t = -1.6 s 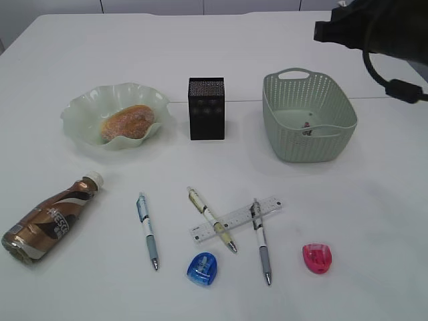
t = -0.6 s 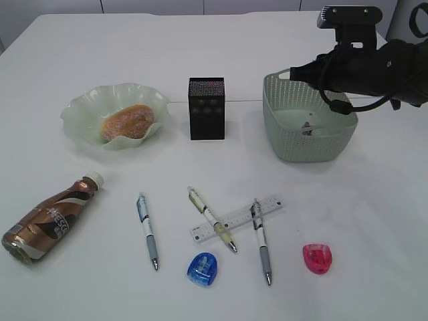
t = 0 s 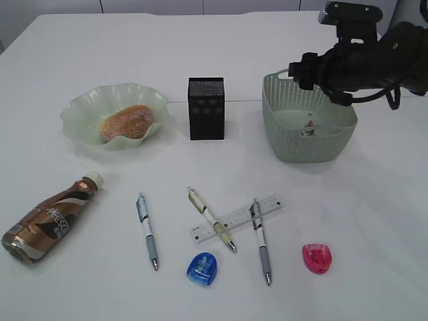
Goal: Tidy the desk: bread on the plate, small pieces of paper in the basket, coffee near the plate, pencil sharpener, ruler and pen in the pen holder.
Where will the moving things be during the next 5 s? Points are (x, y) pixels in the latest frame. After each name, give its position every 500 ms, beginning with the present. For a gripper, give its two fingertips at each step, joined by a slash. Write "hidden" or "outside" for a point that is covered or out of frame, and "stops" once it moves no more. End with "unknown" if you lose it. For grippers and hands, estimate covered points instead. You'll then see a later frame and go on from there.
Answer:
robot's left gripper: outside outside outside outside outside (10, 146)/(44, 157) (40, 170)/(68, 183) (49, 187)/(75, 201) (59, 201)/(83, 215) (58, 203)/(81, 216) (64, 206)/(76, 212)
robot's right gripper: (294, 77)/(322, 78) (310, 63)/(340, 57) (402, 82)/outside outside outside outside outside outside stops

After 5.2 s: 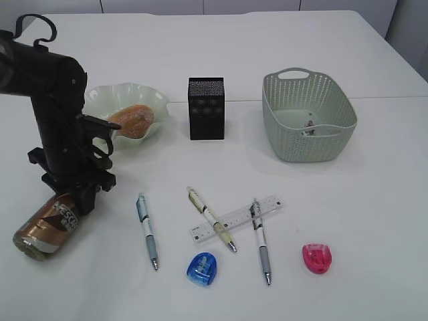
brown Nescafe coffee bottle: (58, 217) (51, 140) (21, 128) (17, 128) (51, 152) (65, 150) (79, 148) (84, 148) (87, 149) stops
robot's left gripper: (72, 204)/(84, 210) (70, 122)/(85, 124) (19, 85)/(36, 86) outside/(17, 84) (56, 132)/(71, 133) (79, 129)/(92, 131) (80, 129)/(94, 131) (83, 130)/(107, 132) (70, 85)/(97, 87) (53, 50)/(82, 54) outside/(15, 72)

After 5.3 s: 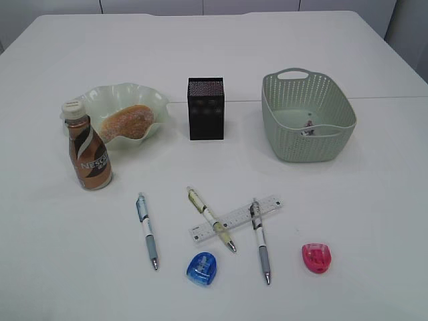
robot's right gripper: outside outside (404, 216)/outside (349, 206)/(394, 210) (318, 229)/(358, 231) (311, 241)/(349, 241) (307, 252)/(344, 249) (300, 258)/(335, 256) (297, 258)/(332, 256) stops

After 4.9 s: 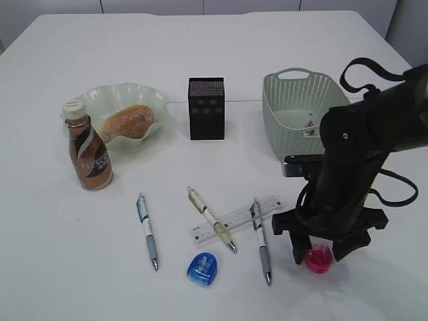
pink pencil sharpener: (317, 258) (317, 258) (317, 258) (319, 259) (318, 226) (284, 139) (245, 71) (220, 58) hidden hidden hidden
robot's right gripper: (297, 260)/(332, 257) (299, 262)/(333, 258) (301, 261)/(331, 258) (304, 259)/(326, 257) (312, 246)/(332, 240) (272, 132)/(289, 125) (230, 64)/(248, 60) (208, 55)/(224, 52) (200, 59)/(216, 56) (199, 74)/(214, 71) (198, 73)/(213, 70)

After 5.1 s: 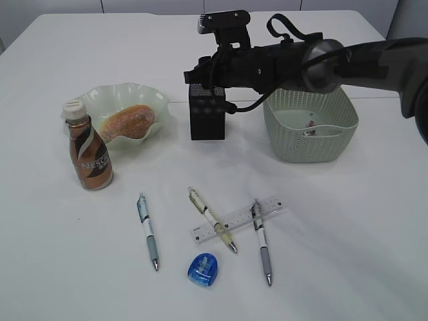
robot's right gripper: (198, 73)/(213, 70) (196, 72)/(214, 69) (195, 72)/(215, 69) (208, 38)/(232, 36) (238, 61)/(265, 58) (219, 60)/(247, 63) (260, 59)/(290, 62) (304, 180)/(337, 178) (256, 175)/(292, 180) (239, 155)/(273, 169) (204, 206)/(236, 219)

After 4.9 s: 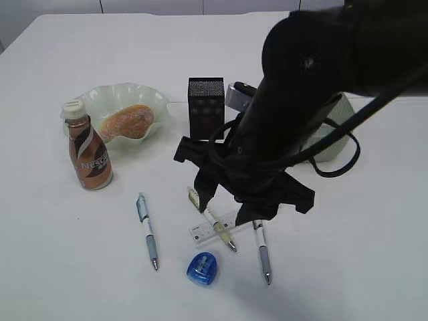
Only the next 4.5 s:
robot's right gripper: (204, 203)/(237, 216) (210, 238)/(241, 249) (196, 235)/(225, 247) (186, 236)/(216, 252) (195, 246)/(226, 260) (195, 235)/(226, 249) (187, 250)/(218, 264) (188, 257)/(218, 270) (187, 261)/(217, 274) (188, 263)/(218, 276)

